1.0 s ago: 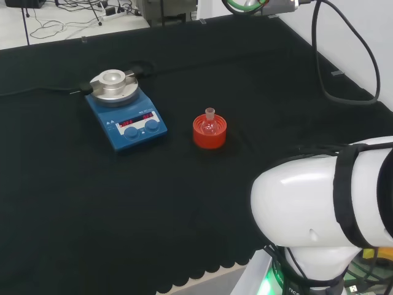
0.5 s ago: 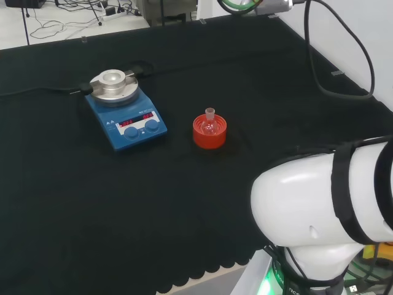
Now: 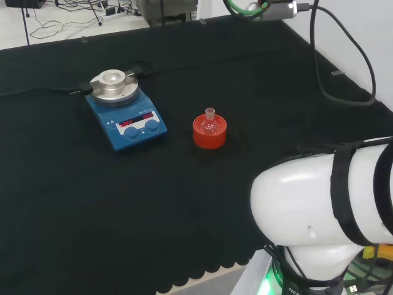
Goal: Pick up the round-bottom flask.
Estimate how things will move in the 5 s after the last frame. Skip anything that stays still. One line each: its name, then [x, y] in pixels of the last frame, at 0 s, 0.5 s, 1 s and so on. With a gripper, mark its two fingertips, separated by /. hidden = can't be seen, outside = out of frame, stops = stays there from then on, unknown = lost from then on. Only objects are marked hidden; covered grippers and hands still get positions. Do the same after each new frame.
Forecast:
robot gripper: outside [214, 12]/[228, 0] [221, 44]/[236, 18] [219, 75]/[231, 48] [216, 98]/[227, 69] [211, 100]/[222, 72] [206, 109]/[218, 83] [206, 113]/[219, 88] [204, 118]/[217, 94] [204, 122]/[215, 98] [203, 123]/[215, 99]

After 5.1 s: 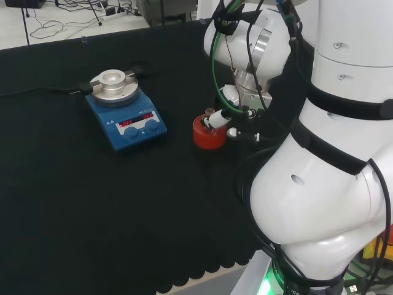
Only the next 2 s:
robot gripper: [203, 123]/[215, 99] [204, 122]/[214, 101] [204, 120]/[211, 107] [204, 118]/[210, 107] [204, 116]/[210, 104]

